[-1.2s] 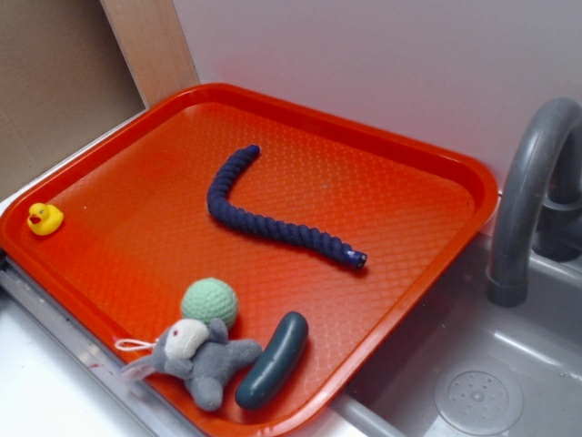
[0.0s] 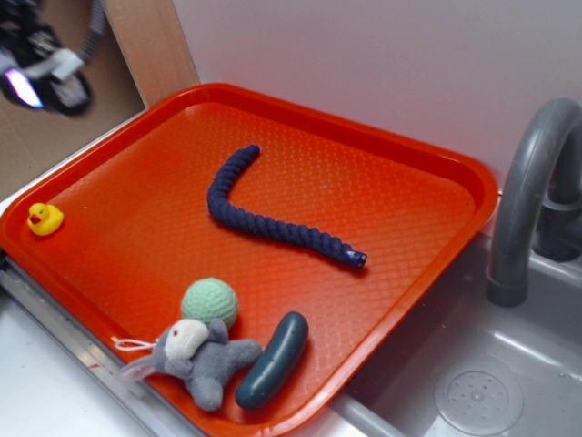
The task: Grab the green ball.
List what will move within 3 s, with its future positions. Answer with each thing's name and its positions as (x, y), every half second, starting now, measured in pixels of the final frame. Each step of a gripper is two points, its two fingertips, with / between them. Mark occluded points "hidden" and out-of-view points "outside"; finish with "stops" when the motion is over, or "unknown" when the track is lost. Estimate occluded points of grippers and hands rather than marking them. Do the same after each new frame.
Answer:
green crocheted ball: (210, 305) (210, 305) (210, 305) (216, 314) (184, 303) (113, 180) (19, 54)
gray plush animal: (195, 361) (195, 361) (195, 361) (193, 363) (173, 364) (181, 365) (187, 365)
robot's right gripper: (46, 108)/(81, 115) (142, 188)/(182, 202) (170, 252)/(216, 279) (213, 304)/(258, 332) (211, 319)/(239, 344) (129, 168)/(147, 176) (28, 52)/(50, 54)

